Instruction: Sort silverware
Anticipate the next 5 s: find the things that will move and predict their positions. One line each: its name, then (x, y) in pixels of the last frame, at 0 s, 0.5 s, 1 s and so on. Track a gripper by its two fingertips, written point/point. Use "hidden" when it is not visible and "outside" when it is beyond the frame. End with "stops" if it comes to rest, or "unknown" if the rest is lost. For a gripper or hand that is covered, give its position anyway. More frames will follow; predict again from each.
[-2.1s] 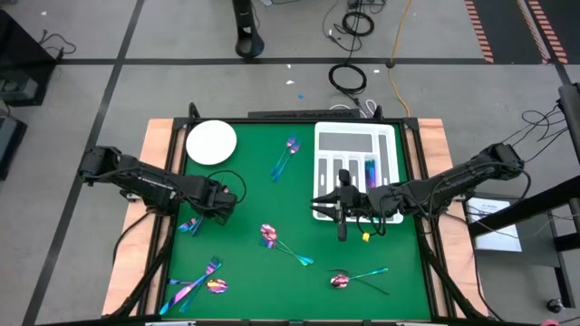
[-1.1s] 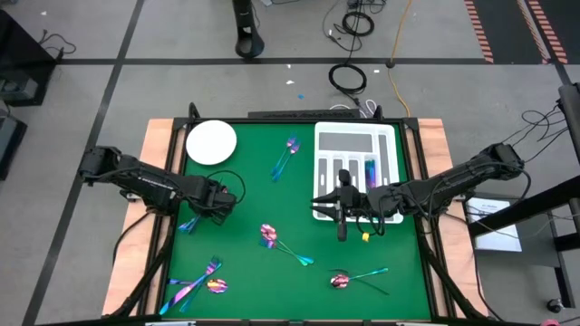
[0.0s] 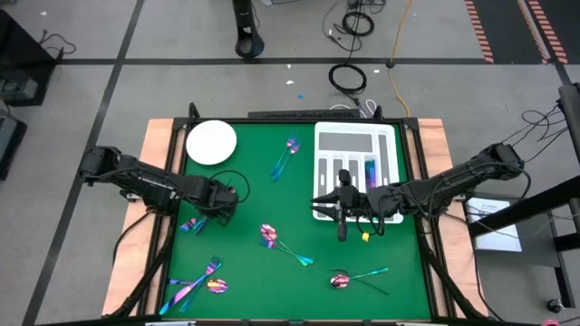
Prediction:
iridescent knife: (212, 209) (212, 208) (211, 208) (211, 207) (212, 208) (214, 207) (230, 204) (254, 201) (275, 199) stops
robot's left gripper: (210, 210)/(212, 211) (208, 209)/(213, 212) (205, 208)/(210, 212) (206, 210)/(211, 213) (209, 212)/(210, 212) (211, 210)/(212, 210) (220, 201)/(221, 202) (258, 198)/(259, 199) (277, 201)/(277, 203) (278, 207)/(278, 208) (280, 201)/(279, 203)
robot's right gripper: (311, 207)/(311, 202) (311, 207)/(311, 202) (311, 207)/(311, 202) (311, 207)/(311, 202) (311, 207)/(311, 202) (311, 207)/(311, 202) (311, 207)/(311, 202) (310, 201)/(311, 196) (296, 200)/(297, 196) (292, 204)/(292, 199) (287, 209)/(288, 194)

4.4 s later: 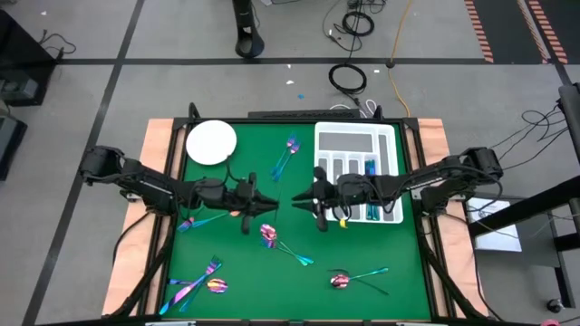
iridescent knife: (277, 201) (277, 197) (280, 193) (280, 193) (280, 194) (283, 195) (286, 197) (288, 198) (288, 198) (289, 198) (297, 190)
robot's left gripper: (279, 205)/(279, 207) (279, 202)/(278, 203) (281, 195)/(281, 197) (282, 195)/(282, 197) (281, 196)/(281, 197) (281, 196)/(281, 198) (282, 197)/(282, 198) (290, 200)/(290, 202) (290, 200)/(290, 202) (290, 200)/(290, 201) (288, 192)/(289, 202)
robot's right gripper: (292, 205)/(292, 201) (289, 208)/(290, 194) (284, 212)/(285, 197) (283, 209)/(283, 193) (280, 205)/(282, 190) (279, 206)/(280, 191) (279, 206)/(280, 191) (279, 207)/(281, 193) (282, 208)/(283, 194) (282, 203)/(283, 199) (287, 198)/(287, 198)

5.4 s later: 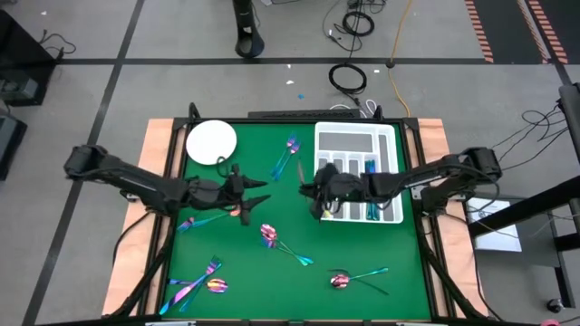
iridescent knife: (304, 183) (353, 167) (367, 177) (372, 181) (373, 186) stops
robot's left gripper: (267, 184)/(270, 195) (251, 184)/(254, 197) (251, 186)/(253, 198) (251, 186)/(253, 199) (251, 186)/(253, 199) (251, 201)/(251, 215) (240, 230)/(239, 243) (211, 258)/(215, 268) (190, 279)/(195, 289) stops
robot's right gripper: (299, 189)/(299, 189) (352, 179)/(352, 178) (372, 188)/(372, 188) (373, 197)/(374, 196) (371, 195)/(376, 195) (359, 187)/(365, 185) (323, 182)/(328, 177) (315, 195)/(318, 188) (316, 207)/(318, 199) stops

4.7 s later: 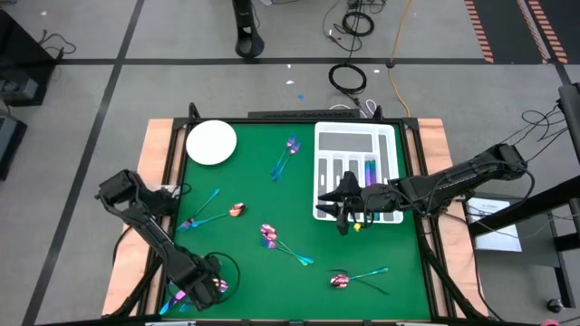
iridescent knife: (189, 290) (189, 287) (189, 283) (205, 273) (220, 262) (248, 254) (275, 246) (285, 241) (285, 242) (285, 243) (289, 249)
iridescent spoon: (200, 284) (201, 283) (201, 281) (202, 277) (202, 273) stops
iridescent fork: (200, 284) (199, 283) (198, 281) (200, 275) (201, 270) stops
robot's left gripper: (190, 281)/(195, 291) (189, 282)/(193, 291) (190, 280)/(192, 283) (196, 264)/(197, 267) (229, 245)/(230, 248) (261, 245)/(262, 248) (283, 246)/(283, 249) (284, 243)/(285, 245) (284, 245)/(284, 248) (284, 245)/(284, 247) (281, 227)/(282, 236)
robot's right gripper: (316, 206)/(318, 199) (316, 206)/(318, 199) (316, 206)/(318, 199) (316, 206)/(318, 199) (314, 207)/(316, 199) (307, 240)/(304, 231) (298, 252)/(297, 248) (289, 243)/(286, 243) (287, 235)/(283, 237) (284, 236)/(283, 237) (290, 239)/(290, 239)

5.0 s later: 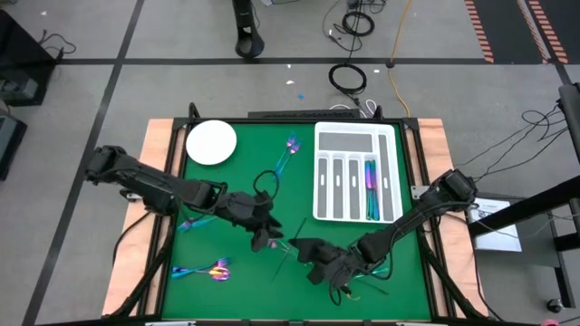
iridescent knife: (289, 249) (324, 189) (343, 185) (362, 181) (368, 183) (370, 186) stops
robot's left gripper: (281, 227)/(282, 236) (250, 188)/(255, 199) (236, 177)/(244, 187) (235, 179)/(242, 190) (235, 179)/(241, 190) (235, 181)/(242, 192) (237, 181)/(243, 193) (248, 196)/(252, 209) (246, 215)/(249, 226) (219, 211)/(225, 220) (218, 212)/(223, 222)
robot's right gripper: (290, 239)/(290, 239) (330, 188)/(330, 188) (367, 171)/(367, 170) (372, 184)/(373, 184) (373, 188)/(374, 188) (373, 192)/(375, 192) (370, 193)/(379, 192) (341, 178)/(351, 173) (311, 193)/(316, 182) (307, 200)/(311, 188) (303, 199)/(307, 187)

